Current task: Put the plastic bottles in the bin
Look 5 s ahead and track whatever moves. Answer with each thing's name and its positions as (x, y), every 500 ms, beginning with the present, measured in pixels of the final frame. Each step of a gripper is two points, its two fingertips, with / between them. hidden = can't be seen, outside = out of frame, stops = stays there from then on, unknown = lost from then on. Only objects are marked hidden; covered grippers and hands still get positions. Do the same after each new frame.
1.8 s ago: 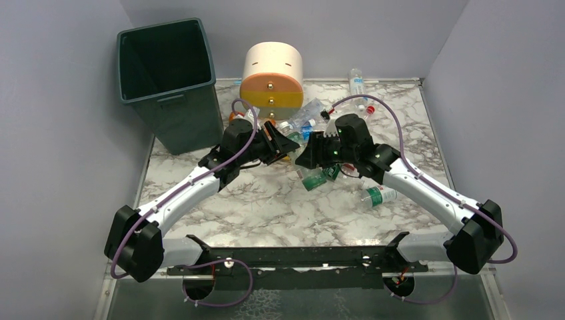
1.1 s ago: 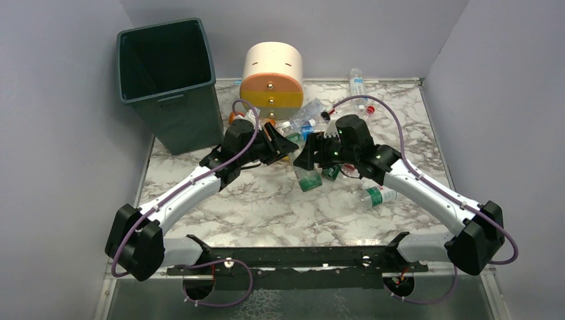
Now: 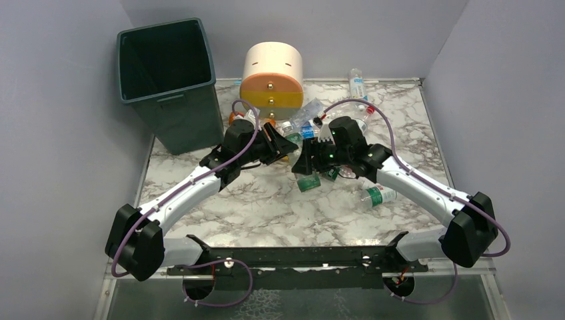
clear bottle with green label and white cap: (300, 161) (300, 160) (299, 160) (299, 160) (295, 150) (275, 110) (235, 62) (173, 47) (164, 61) hidden hidden
left gripper: (298, 146)/(288, 154) (300, 144)/(286, 154) (301, 144)/(285, 155) (301, 144)/(286, 154) (300, 136)/(285, 146) (280, 98)/(266, 110) (237, 50)/(223, 68) (172, 33)/(160, 54) (156, 34)/(145, 57) (169, 35)/(155, 62) (201, 50)/(184, 76)
right gripper: (292, 170)/(308, 173) (292, 169)/(308, 173) (291, 169)/(308, 172) (291, 170)/(308, 173) (293, 167)/(312, 173) (301, 164)/(319, 173) (304, 164)/(321, 173) (302, 164)/(321, 173) (301, 165)/(318, 173) (296, 167)/(313, 172) (291, 166)/(308, 169)

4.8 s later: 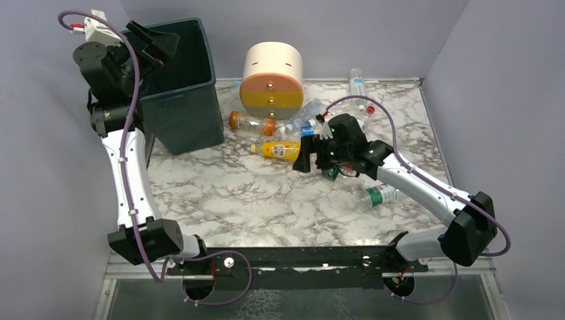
yellow juice bottle: (282, 151) (282, 151) (282, 151) (282, 151) (280, 150) (278, 147) (277, 138) (275, 132) (268, 136) (259, 143) (254, 145)
left gripper: (179, 36)/(162, 65) (237, 72)/(218, 93) (247, 111)/(226, 128) (248, 129)/(227, 144) (249, 132)/(228, 146) (250, 133)/(229, 148) (253, 136)/(234, 152) (255, 137)/(242, 155) (255, 136)/(248, 155) (257, 134)/(247, 153) (261, 130)/(245, 152)
right gripper: (293, 168)/(309, 171) (288, 162)/(305, 164) (288, 159)/(305, 153) (287, 160)/(302, 153) (289, 165)/(303, 157) (292, 169)/(305, 161) (291, 163)/(306, 158) (289, 158)/(304, 158) (280, 161)/(296, 165) (272, 167)/(289, 173) (267, 170)/(285, 176)

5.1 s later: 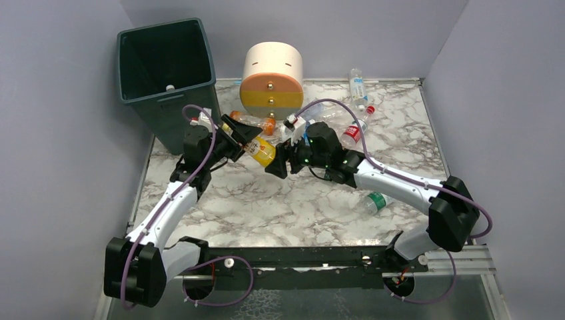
yellow juice bottle: (253, 146) (255, 141) (256, 133) (256, 119) (249, 107) (250, 126) (261, 160) (273, 167) (279, 170) stops
dark green bin: (170, 86) (170, 86) (170, 86) (170, 86) (170, 86) (170, 86) (170, 86) (168, 86) (166, 89) (164, 95) (164, 96)
left gripper: (262, 129)/(245, 151) (267, 128)/(249, 145) (267, 120)/(250, 135) (264, 104)/(247, 118) (252, 79)/(236, 92) (235, 69)/(220, 73) (237, 85)/(223, 91) (254, 92)/(241, 106) (252, 93)/(239, 108) (234, 89)/(220, 97) (232, 84)/(217, 92)
right gripper: (266, 171)/(284, 177) (266, 169)/(284, 177) (267, 168)/(285, 177) (270, 167)/(289, 176) (286, 163)/(302, 168) (308, 162)/(321, 157) (300, 165)/(315, 164) (290, 168)/(306, 167) (285, 170)/(301, 170) stops

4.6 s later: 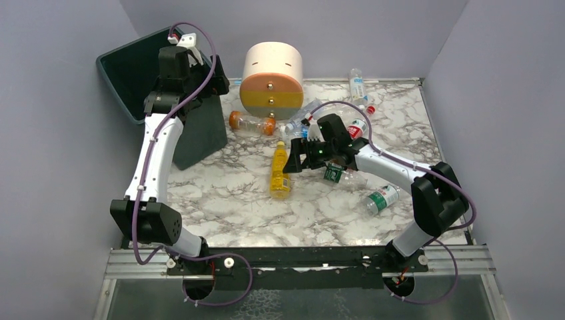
yellow juice bottle: (281, 171) (281, 171) (282, 171) (282, 171) (276, 170) (272, 170) (284, 159) (303, 143) (321, 127) (328, 122) (328, 120)
left gripper: (229, 88)/(215, 94) (234, 82)/(218, 92) (238, 75)/(221, 90) (264, 89)/(242, 105) (289, 116)/(266, 130) (297, 126)/(274, 139) (300, 124)/(277, 137) (306, 122)/(281, 134) (321, 120)/(295, 132) (334, 115)/(310, 128) (340, 115)/(319, 130)
right gripper: (283, 171)/(300, 171) (283, 173)/(299, 172) (282, 175)/(298, 172) (278, 180)/(294, 177) (274, 183)/(293, 180) (273, 184)/(293, 180) (285, 174)/(303, 174) (301, 160)/(319, 163) (318, 149)/(334, 160) (323, 147)/(340, 162) (320, 145)/(339, 162)

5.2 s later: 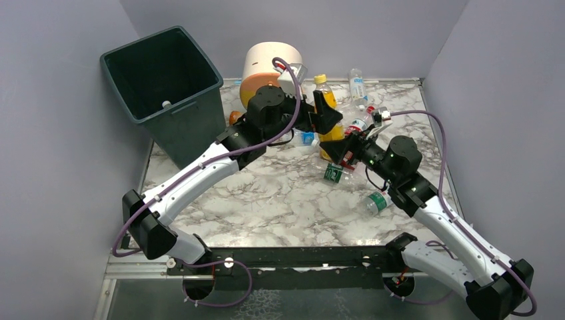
yellow juice bottle: (328, 119) (328, 118) (328, 118) (321, 107) (296, 68) (220, 58) (169, 57) hidden hidden hidden hidden
left gripper: (343, 116)/(321, 132) (342, 120)/(321, 135) (339, 118)/(320, 134) (334, 110)/(318, 127) (310, 71)/(298, 96) (228, 56)/(214, 68) (182, 45)/(159, 57) (176, 39)/(138, 57) (182, 49)/(142, 67) (197, 78)/(171, 88) (206, 94)/(187, 99)
right gripper: (320, 144)/(339, 162) (319, 144)/(338, 162) (318, 144)/(337, 162) (315, 147)/(335, 164) (316, 148)/(335, 165) (311, 149)/(330, 166) (294, 142)/(312, 154) (282, 130)/(298, 138) (276, 125)/(288, 132) (270, 127)/(281, 134) (266, 127)/(275, 134)

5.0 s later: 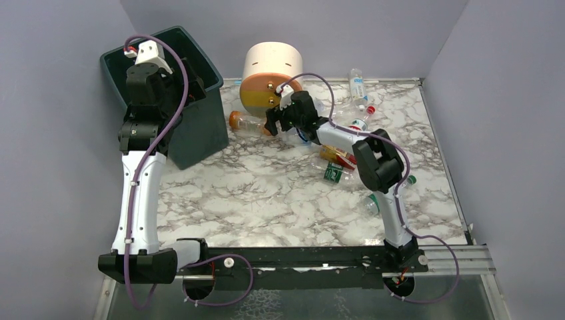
clear bottle with orange ends: (252, 124) (249, 125) (246, 127) (246, 129) (244, 127) (243, 123) (241, 118) stops
right gripper: (266, 127)/(275, 134) (262, 131)/(272, 139) (262, 142)/(271, 150) (265, 141)/(275, 150) (265, 139)/(275, 149) (263, 137)/(273, 147) (262, 134)/(271, 143) (263, 138)/(272, 147) (259, 128)/(269, 138) (261, 128)/(270, 137) (264, 133)/(273, 140)

